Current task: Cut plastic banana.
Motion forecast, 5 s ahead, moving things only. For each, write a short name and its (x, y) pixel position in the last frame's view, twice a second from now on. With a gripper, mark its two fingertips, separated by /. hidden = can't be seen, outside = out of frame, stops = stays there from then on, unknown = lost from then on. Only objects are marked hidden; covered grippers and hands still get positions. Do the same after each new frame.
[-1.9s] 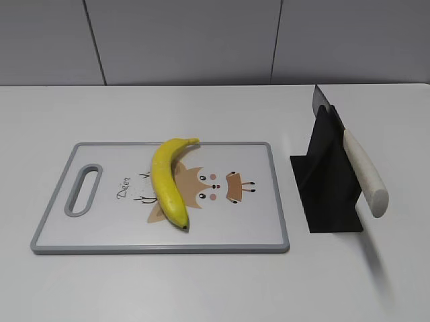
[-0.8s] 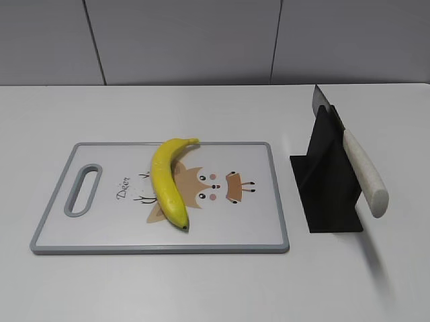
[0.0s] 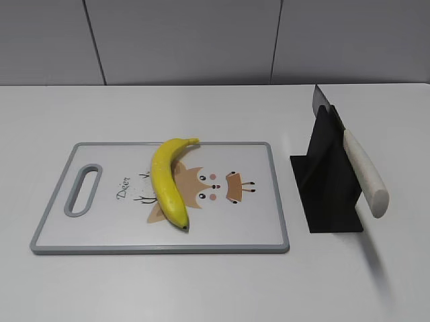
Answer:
knife with white handle: (349, 149) (349, 149) (349, 149) (351, 149) (353, 147) (347, 126) (338, 100) (323, 86) (298, 83) (257, 84) (230, 76)
robot's left gripper: outside outside outside outside outside outside outside outside outside (66, 35)/(70, 76) (125, 55)/(122, 91)
robot's right gripper: outside outside (368, 158)/(411, 153) (343, 193)/(380, 189) (348, 197)/(363, 196) (365, 156)/(379, 155) (373, 123)/(384, 118) (342, 102)/(349, 94) (327, 107)/(332, 99) (296, 100)/(297, 91) (272, 88)/(273, 80)

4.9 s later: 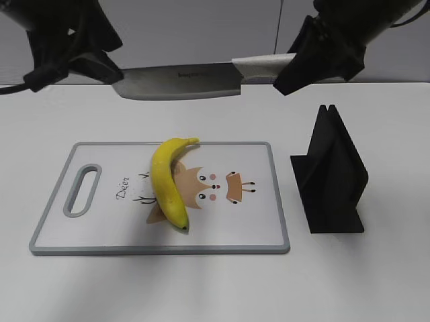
knife with white handle: (232, 76) (220, 75) (212, 79) (192, 93) (195, 114) (197, 139) (198, 160) (196, 142) (195, 125) (194, 109) (211, 105)
yellow plastic banana: (167, 181) (167, 181) (167, 181) (167, 181) (167, 181) (169, 178) (172, 176) (177, 177) stops
robot's left gripper: (121, 48)/(119, 86) (132, 71)/(130, 95) (123, 87)/(123, 89) (112, 103)/(112, 103) (119, 124)/(119, 124) (126, 173)/(126, 173) (130, 176)/(130, 177) (124, 156)/(124, 156) (117, 123)/(117, 123) (116, 119)/(116, 121) (117, 90)/(124, 121)
robot's right gripper: (275, 89)/(275, 81) (264, 89)/(264, 81) (261, 97)/(261, 89) (253, 115)/(254, 106) (254, 130)/(255, 121) (249, 172)/(250, 164) (252, 178)/(253, 170) (251, 160)/(252, 152) (252, 126)/(253, 117) stops

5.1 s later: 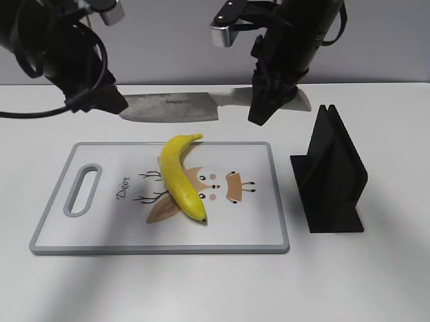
knife with white handle: (214, 104) (237, 85) (292, 51) (344, 71) (370, 102) (378, 117) (375, 123) (373, 129) (372, 127) (374, 121) (365, 140)
robot's left gripper: (113, 82)/(123, 112) (57, 24)/(86, 48) outside/(15, 59) outside outside outside stops
robot's right gripper: (254, 121)/(257, 114) (269, 102)/(274, 95) (306, 80)/(318, 76) (347, 103)/(361, 101) (372, 136)/(387, 135) (378, 146)/(394, 147) (376, 150)/(392, 151) (372, 159)/(387, 159) (360, 157)/(375, 157) (372, 148)/(387, 148) (359, 171)/(374, 171)

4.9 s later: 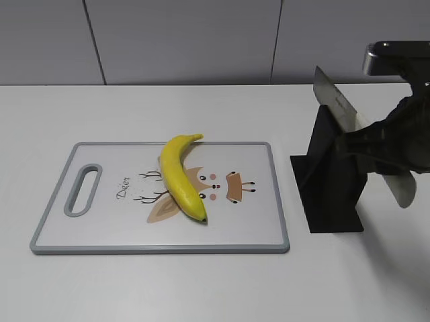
knife with white handle: (365, 137) (365, 149) (362, 157) (359, 162) stops
robot's right gripper: (361, 166)/(376, 166) (363, 177)/(378, 177) (357, 191)/(372, 191) (349, 199)/(378, 198) (338, 162)/(388, 159) (386, 166)/(426, 136) outside outside outside stops

